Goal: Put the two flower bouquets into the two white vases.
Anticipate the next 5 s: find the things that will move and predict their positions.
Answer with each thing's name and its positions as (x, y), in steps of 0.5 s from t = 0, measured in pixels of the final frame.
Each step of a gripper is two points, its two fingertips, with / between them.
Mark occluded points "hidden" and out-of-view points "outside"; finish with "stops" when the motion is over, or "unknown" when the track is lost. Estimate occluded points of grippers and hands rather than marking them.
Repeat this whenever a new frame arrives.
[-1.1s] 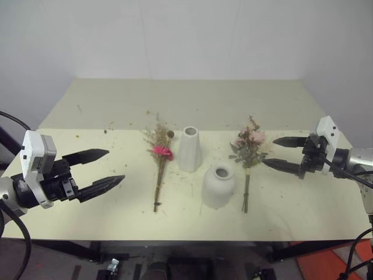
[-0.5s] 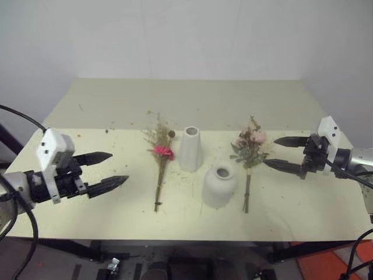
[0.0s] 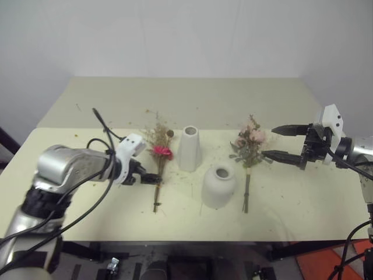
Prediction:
dried bouquet with bright pink flowers: (160, 157) (151, 121) (139, 76) (164, 44) (193, 34) (202, 52) (201, 63) (199, 73) (196, 86) (194, 97) (191, 96)
left gripper: (160, 177)/(162, 180) (153, 146)/(156, 149) (141, 111)/(144, 114) (168, 83)/(171, 85) (197, 72)/(200, 74) (203, 89)/(205, 92) (202, 98)/(204, 100) (196, 107)/(200, 111) (178, 125)/(187, 139) (159, 139)/(171, 163) (163, 142)/(167, 171)
right gripper: (272, 130)/(261, 152) (268, 127)/(260, 151) (265, 125)/(260, 149) (263, 126)/(258, 150) (263, 126)/(257, 152) (263, 128)/(257, 153) (266, 127)/(258, 151) (267, 129)/(258, 150) (268, 134)/(258, 154) (268, 142)/(259, 159) (253, 158)/(247, 168)

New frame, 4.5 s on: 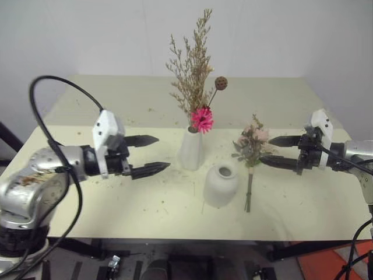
dried bouquet with bright pink flowers: (194, 97) (191, 96) (189, 96) (188, 95) stops
pale pink rose bouquet: (251, 156) (250, 155) (251, 147) (267, 108) (286, 60) (279, 47) (251, 66) (229, 92) (223, 111) (217, 119) (216, 119)
left gripper: (159, 139)/(171, 163) (163, 142)/(167, 171) (164, 144)/(162, 177) (151, 143)/(151, 175) (143, 144)/(143, 176) (138, 147)/(140, 178) (137, 147)/(139, 179) (135, 147)/(137, 179) (135, 147)/(136, 179) (131, 148)/(133, 179) (126, 148)/(130, 178)
right gripper: (268, 142)/(259, 159) (253, 158)/(247, 168) (244, 165)/(242, 169) (260, 135)/(258, 138) (264, 98)/(262, 101) (249, 96)/(247, 99) (228, 117)/(225, 121) (217, 139)/(214, 143) (227, 149)/(224, 161) (250, 147)/(247, 167) (266, 145)/(262, 163)

